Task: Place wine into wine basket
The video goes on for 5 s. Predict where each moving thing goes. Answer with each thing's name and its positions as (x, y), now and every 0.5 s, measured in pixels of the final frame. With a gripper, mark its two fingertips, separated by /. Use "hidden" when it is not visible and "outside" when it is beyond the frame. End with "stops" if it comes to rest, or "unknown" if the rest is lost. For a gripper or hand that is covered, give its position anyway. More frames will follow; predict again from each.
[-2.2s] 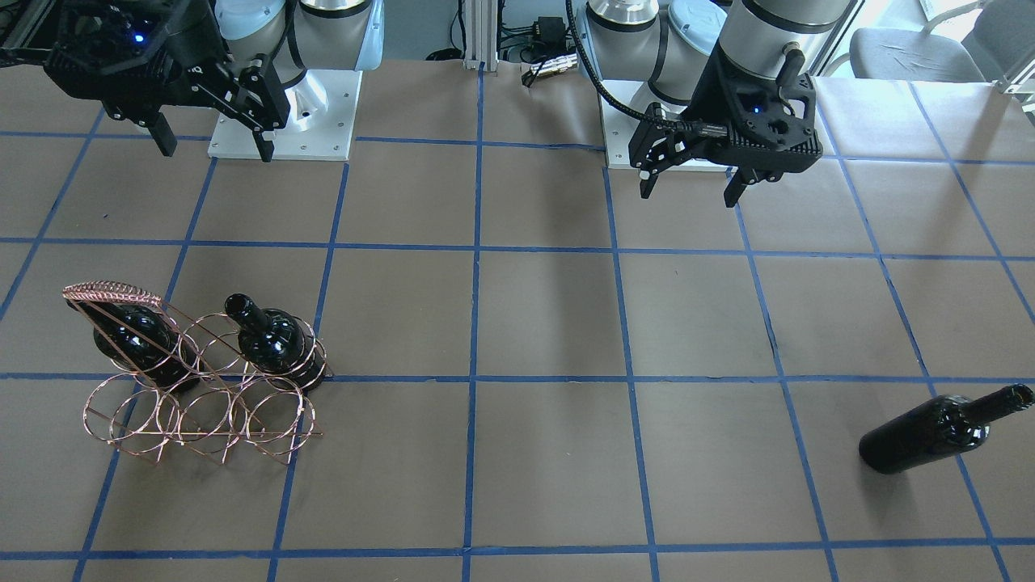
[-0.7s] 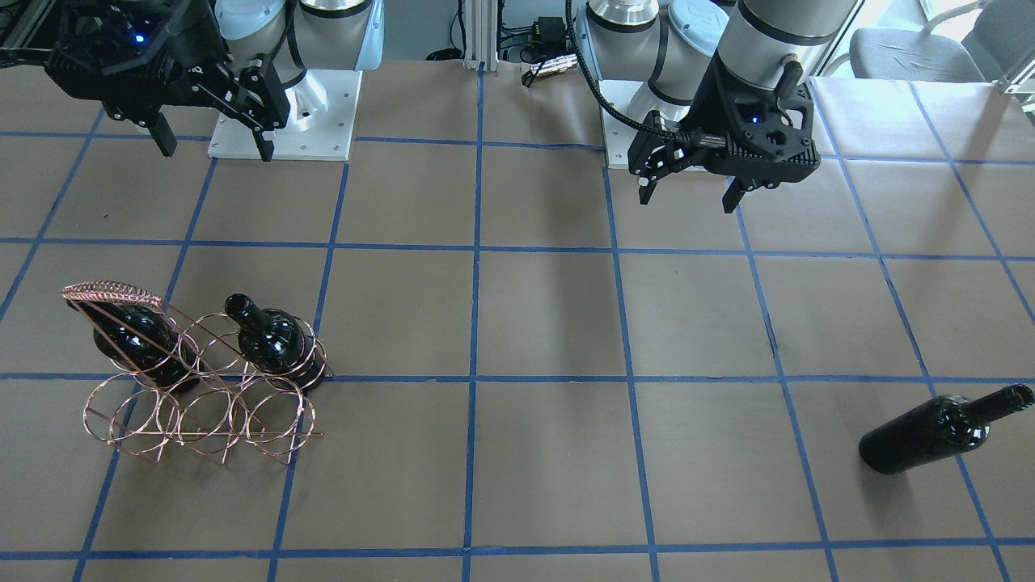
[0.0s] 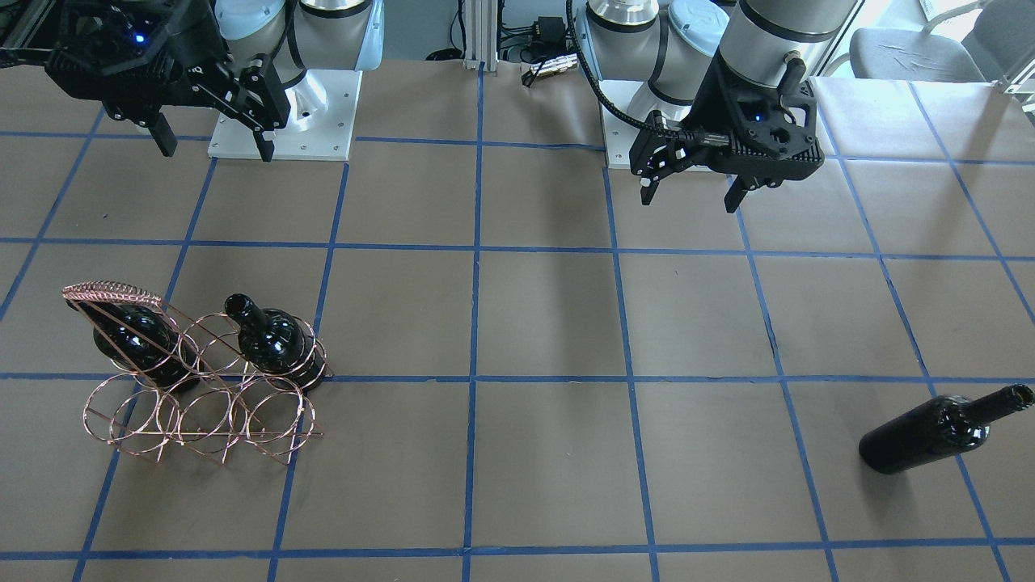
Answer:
dark wine bottle: (935, 432) (935, 432) (935, 432) (935, 432) (935, 432) (935, 432) (935, 432) (935, 432) (935, 432) (935, 426) (893, 411)
robot's left gripper: (723, 208)/(647, 201) (726, 207)/(650, 200) (803, 228)/(726, 222) (941, 271)/(861, 260) outside/(956, 320) outside/(985, 377) outside/(978, 410) outside/(972, 413) (1019, 420)/(964, 408) (994, 413)/(968, 407) (973, 394)/(946, 389)

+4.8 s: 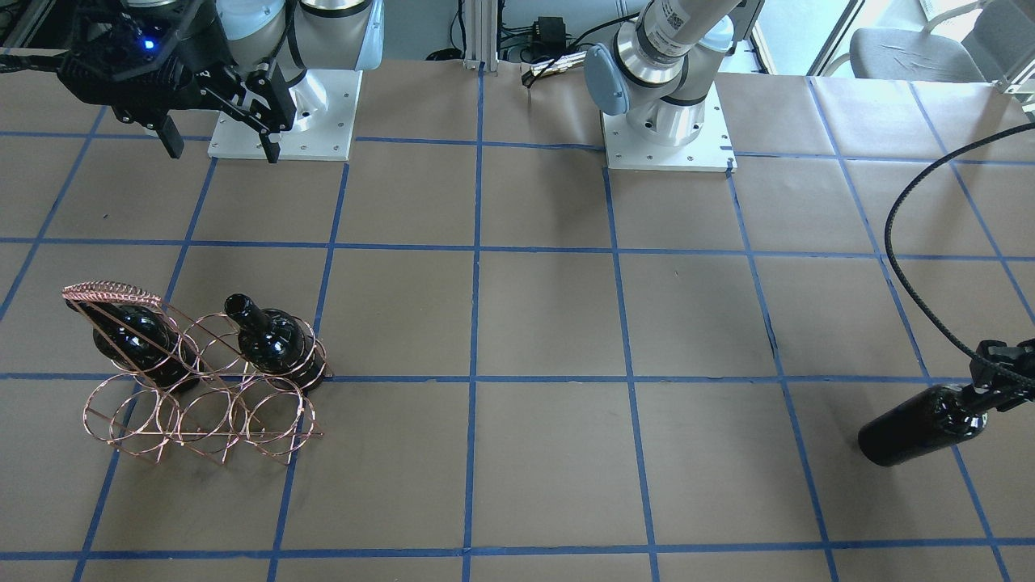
dark wine bottle: (935, 422) (844, 397) (746, 357) (648, 314) (581, 285) (572, 284) stops
robot's left gripper: (994, 405)/(968, 400) (904, 375)/(877, 372) (748, 322)/(722, 321) (639, 276)/(614, 273) (603, 253)/(580, 250) (593, 257)/(570, 254) (589, 259)/(566, 256) (604, 257)/(558, 253) (686, 240)/(610, 241) (825, 249)/(747, 256) (876, 239)/(804, 250)
robot's right gripper: (271, 158)/(180, 151) (271, 158)/(180, 151) (270, 158)/(180, 151) (271, 158)/(180, 151) (270, 158)/(180, 151) (270, 157)/(180, 150) (270, 157)/(180, 150) (270, 157)/(180, 150) (277, 156)/(189, 149) (392, 169)/(310, 160) (544, 196)/(470, 184)

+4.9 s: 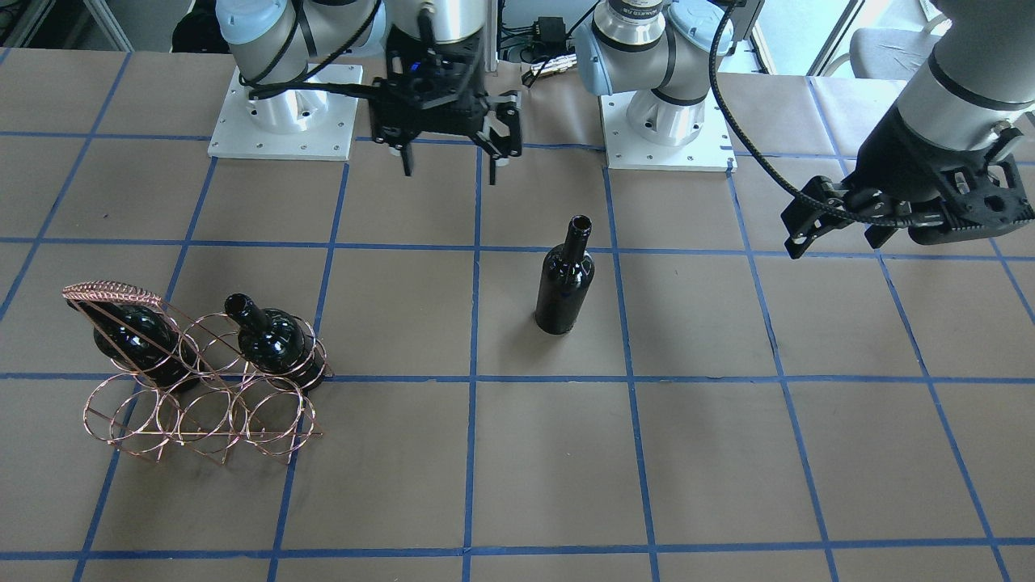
dark wine bottle: (564, 283) (564, 283) (564, 283) (564, 283) (564, 283) (564, 283) (564, 283) (543, 275) (504, 260) (380, 232) (235, 214)
robot's left gripper: (871, 241)/(798, 251) (895, 226)/(825, 239) (889, 216)/(820, 229) (886, 224)/(819, 238) (891, 223)/(823, 237) (892, 223)/(824, 237) (890, 223)/(822, 237) (889, 224)/(821, 238) (889, 224)/(821, 238) (889, 224)/(822, 238) (900, 221)/(831, 237)
robot's right gripper: (518, 190)/(442, 180) (605, 218)/(536, 203) (602, 236)/(538, 221) (601, 248)/(538, 234) (599, 254)/(545, 244) (595, 256)/(547, 247) (586, 256)/(554, 250) (580, 255)/(557, 251) (527, 226)/(501, 221) (325, 166)/(293, 162) (204, 161)/(167, 160)

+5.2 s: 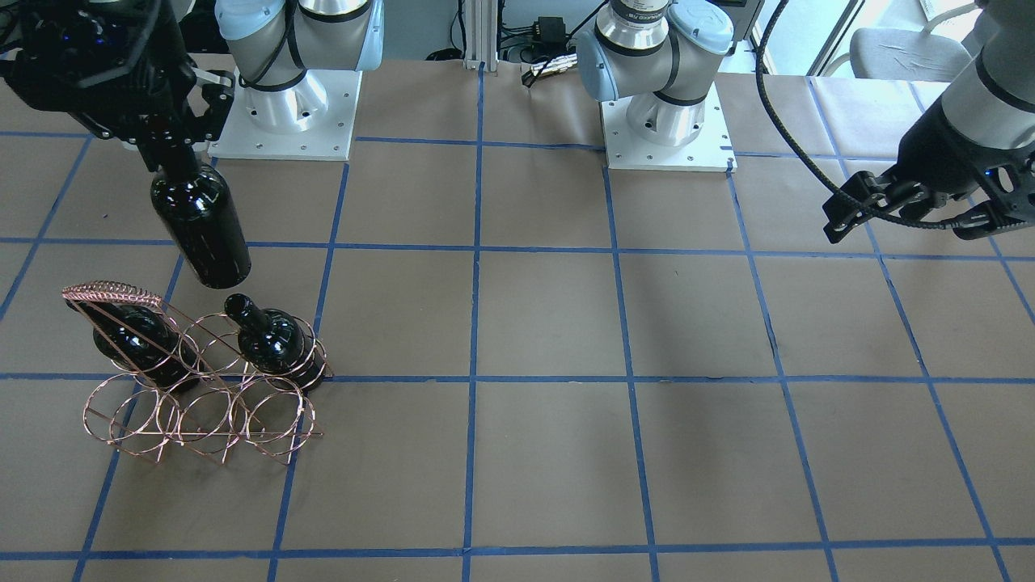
dark wine bottle: (197, 217) (189, 248) (181, 279) (177, 297) (180, 302) (187, 312) (193, 321) (198, 327) (202, 334) stops
robot's left gripper: (901, 221)/(831, 237) (896, 223)/(826, 239) (896, 223)/(826, 240) (896, 223)/(826, 239) (895, 224)/(826, 240) (895, 225)/(826, 241) (896, 224)/(827, 241) (897, 225)/(828, 241) (897, 226)/(828, 242) (885, 229)/(816, 244) (826, 225)/(753, 234)
robot's right gripper: (176, 164)/(140, 163) (137, 187)/(100, 188) (141, 232)/(105, 236) (146, 254)/(111, 258) (148, 258)/(114, 262) (155, 262)/(122, 267) (165, 280)/(133, 285) (174, 292)/(143, 298) (182, 301)/(152, 307) (186, 303)/(157, 309) (198, 288)/(123, 302)

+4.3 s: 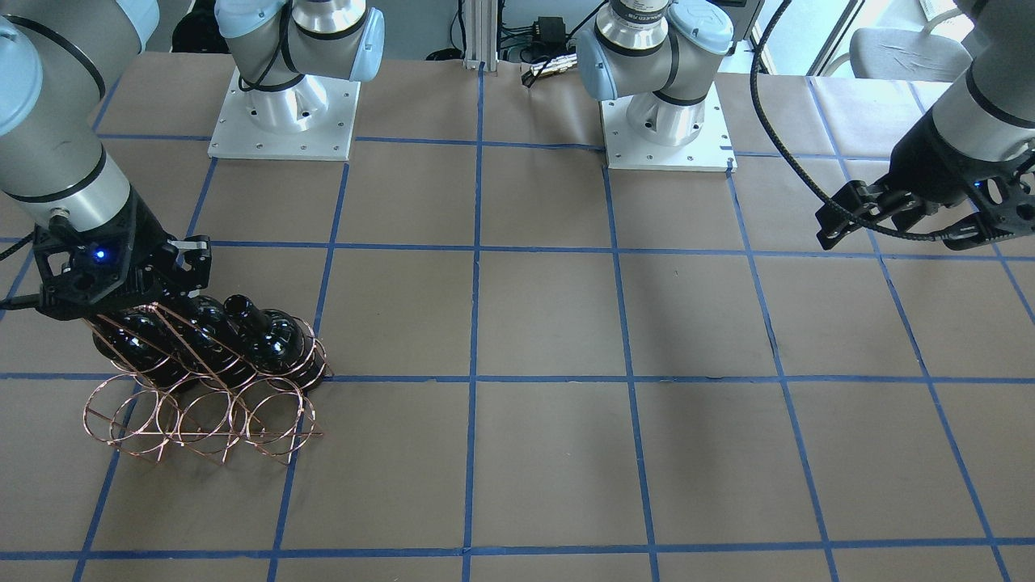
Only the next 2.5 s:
robot's left gripper: (892, 227)/(823, 243) (851, 228)/(780, 239) (770, 214)/(693, 217) (744, 207)/(666, 207) stops
robot's right gripper: (186, 303)/(157, 309) (196, 296)/(137, 307) (196, 244)/(101, 257) (272, 168)/(181, 163) (297, 148)/(206, 146) (297, 146)/(207, 145)

